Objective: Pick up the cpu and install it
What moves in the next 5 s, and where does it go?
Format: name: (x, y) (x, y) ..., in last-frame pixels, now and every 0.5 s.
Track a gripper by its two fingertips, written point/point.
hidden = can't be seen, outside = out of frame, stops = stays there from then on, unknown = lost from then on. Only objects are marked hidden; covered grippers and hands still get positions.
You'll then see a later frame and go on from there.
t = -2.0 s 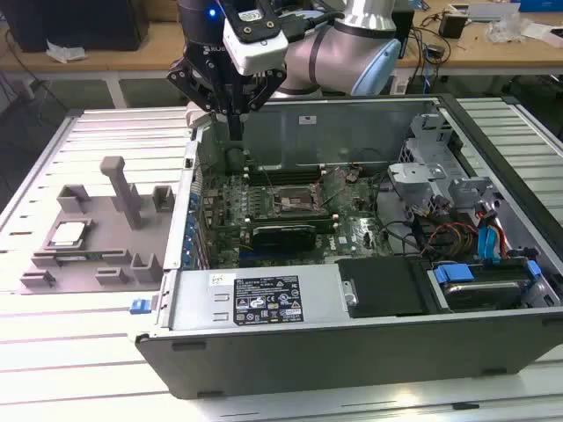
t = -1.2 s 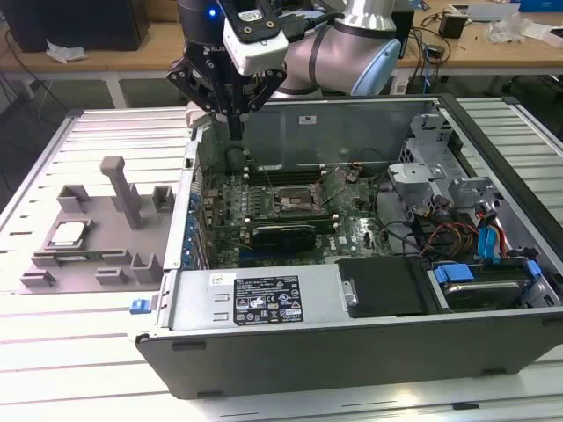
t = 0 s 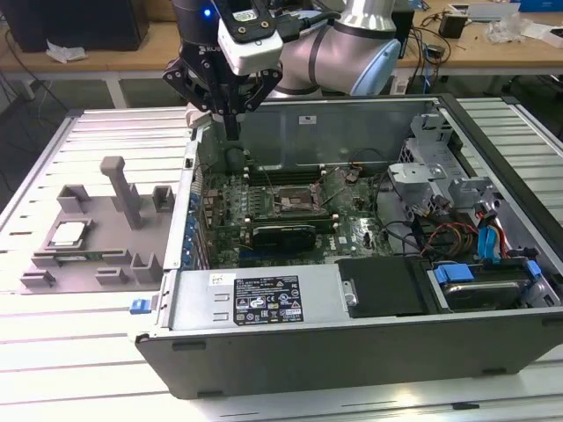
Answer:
gripper: (236, 144)/(236, 144) (230, 144)/(230, 144) (223, 144)/(223, 144) (216, 145)/(216, 145) (211, 145)/(210, 145) (205, 145)/(204, 145) (194, 146)/(193, 146) (185, 146)/(184, 146) (177, 147)/(177, 147) (168, 147)/(168, 147) (156, 148)/(156, 148)

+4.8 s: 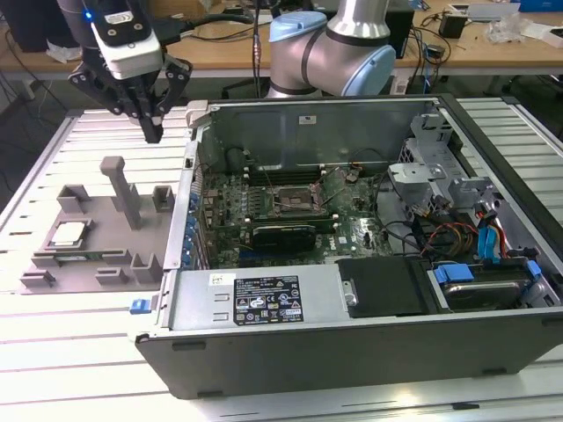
gripper: (161, 147)/(160, 147) (149, 148)/(149, 148) (140, 148)/(140, 148) (130, 149)/(130, 149) (120, 149)/(119, 149) (108, 150)/(108, 150) (96, 151)/(96, 151) (86, 153)/(86, 153) (81, 157)/(80, 157) (80, 160)/(80, 160) (78, 163)/(78, 163)

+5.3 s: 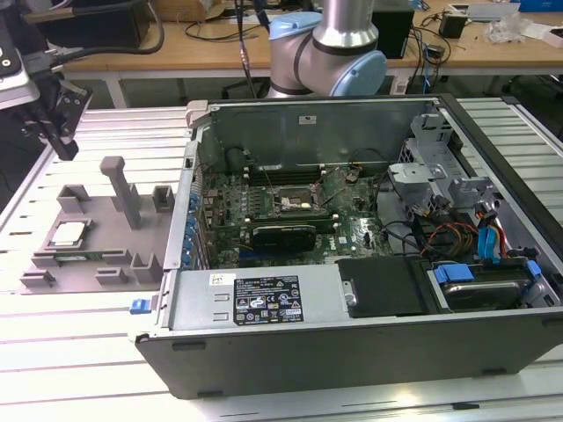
gripper: (75, 164)/(75, 164) (68, 168)/(68, 168) (65, 171)/(65, 171) (63, 175)/(63, 175) (64, 180)/(63, 180) (64, 184)/(64, 184) (64, 185)/(64, 185) (64, 185)/(64, 185) (64, 186)/(64, 186) (63, 186)/(62, 186) (59, 188)/(58, 188)

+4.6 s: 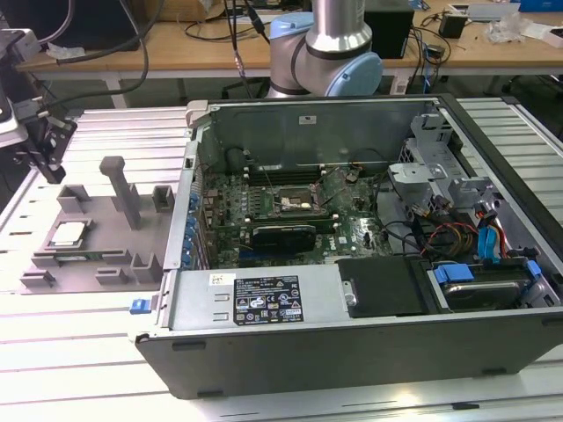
gripper: (62, 186)/(62, 186) (58, 188)/(58, 188) (56, 190)/(55, 190) (55, 194)/(55, 194) (57, 201)/(57, 201) (59, 207)/(59, 207) (60, 212)/(59, 212) (60, 216)/(59, 216) (62, 222)/(61, 222) (65, 228)/(65, 228) (68, 234)/(68, 234)

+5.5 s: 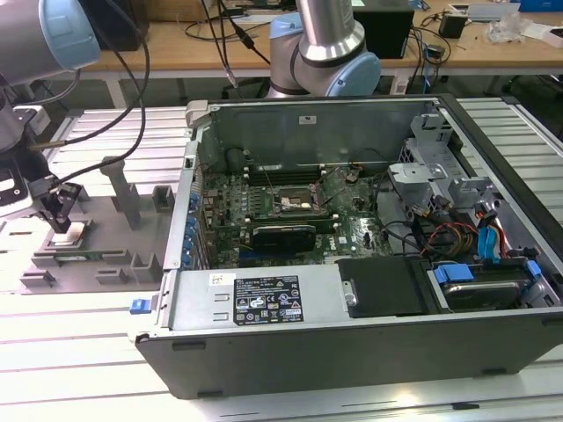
gripper: (68, 234)/(68, 234) (73, 234)/(64, 234) (80, 233)/(56, 234) (84, 232)/(50, 233) (87, 236)/(53, 237) (88, 237)/(54, 239) stops

